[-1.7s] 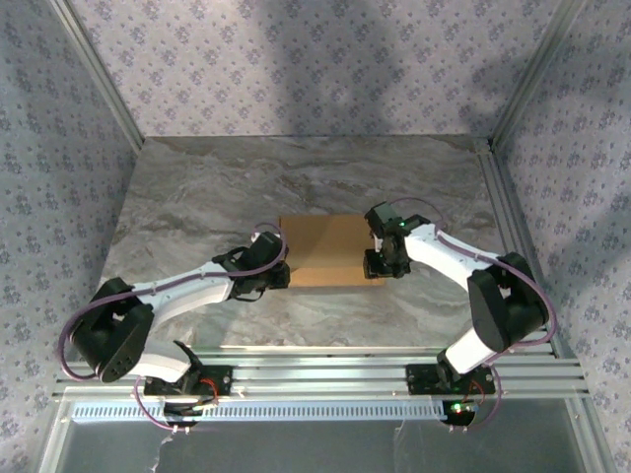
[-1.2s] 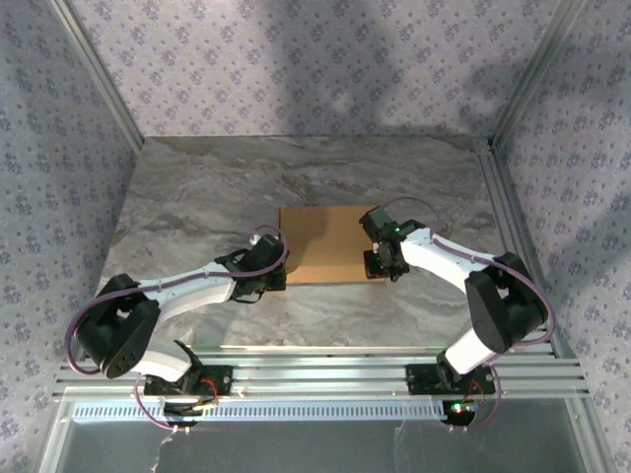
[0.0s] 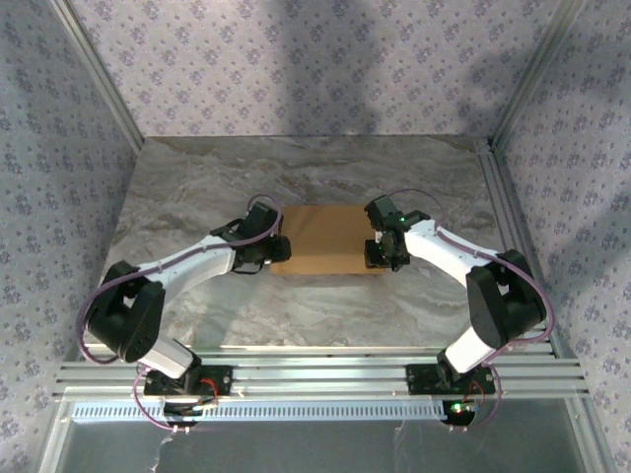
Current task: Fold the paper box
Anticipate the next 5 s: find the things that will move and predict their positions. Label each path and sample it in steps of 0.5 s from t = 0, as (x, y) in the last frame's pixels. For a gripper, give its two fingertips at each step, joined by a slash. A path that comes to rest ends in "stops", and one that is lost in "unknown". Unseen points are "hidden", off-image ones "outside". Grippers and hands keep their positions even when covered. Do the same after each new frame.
robot's right gripper: (372, 263)/(384, 263) (370, 263)/(383, 263) (370, 263)/(382, 263) (371, 262)/(383, 262) (370, 260)/(381, 260) (369, 257)/(380, 258) (371, 258)/(379, 260) (372, 259)/(378, 260) (369, 257)/(375, 257) stops

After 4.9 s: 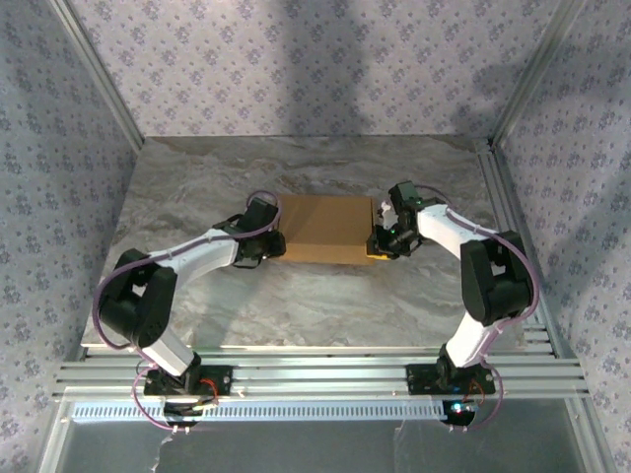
brown cardboard box: (324, 229) (323, 227) (322, 225) (320, 223) (320, 222) (319, 221) (319, 218) (321, 215) (321, 215) (321, 214) (320, 209)
robot's left gripper: (271, 248)/(280, 247) (270, 246)/(279, 245) (270, 245)/(279, 244) (269, 245)/(277, 244) (270, 244)/(275, 243) (261, 229)/(272, 226) (269, 222)/(278, 220) stops
robot's right gripper: (368, 255)/(373, 256) (368, 250)/(372, 250) (368, 249)/(370, 249) (368, 247)/(370, 247) (369, 246)/(370, 246) (369, 246)/(370, 246) (369, 244)/(369, 244) (369, 243)/(374, 243) (371, 239)/(373, 239) (373, 241)/(373, 241) (372, 230)/(372, 230)

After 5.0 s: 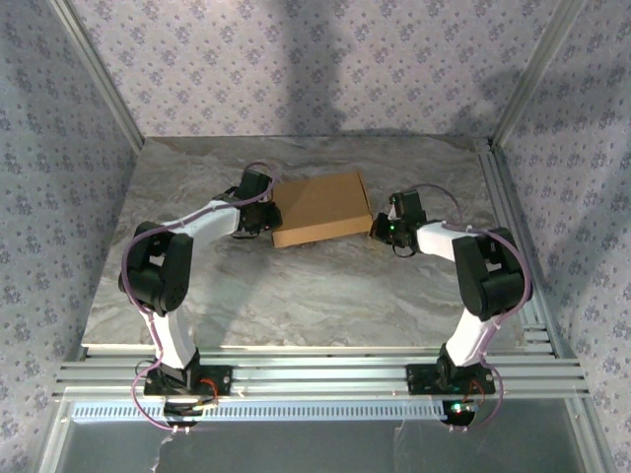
brown cardboard box: (320, 209) (316, 212) (311, 214) (313, 217) (316, 219) (319, 222) (320, 231) (321, 236) (321, 236) (317, 233) (312, 227)
robot's left gripper: (271, 225)/(277, 223) (270, 234)/(278, 232) (248, 198)/(258, 195) (266, 202)/(274, 200) (279, 216)/(286, 214) (276, 222)/(283, 219) (274, 224)/(281, 221) (271, 232)/(278, 229) (272, 236)/(279, 232) (269, 231)/(275, 228) (232, 221)/(260, 207)
robot's right gripper: (372, 230)/(372, 230) (369, 221)/(369, 221) (363, 212)/(363, 212) (363, 218)/(363, 218) (357, 211)/(357, 211) (349, 233)/(349, 233) (347, 250)/(347, 250) (352, 259)/(354, 260) (325, 284)/(325, 284) (316, 281)/(316, 281) (326, 256)/(341, 266)

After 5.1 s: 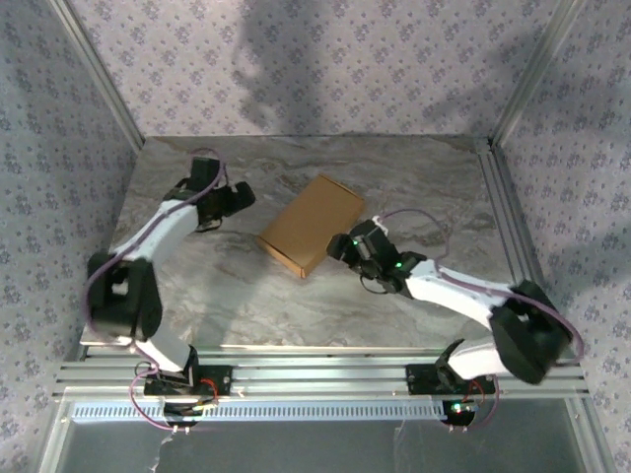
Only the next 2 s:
robot's left gripper: (218, 214)/(248, 199) (173, 248)/(207, 231) (169, 250)/(205, 243) (170, 236)/(204, 230) (172, 230)/(205, 224)
robot's right gripper: (333, 246)/(354, 259) (418, 222)/(453, 239) (428, 235)/(465, 242) (427, 232)/(462, 236) (422, 225)/(456, 227)

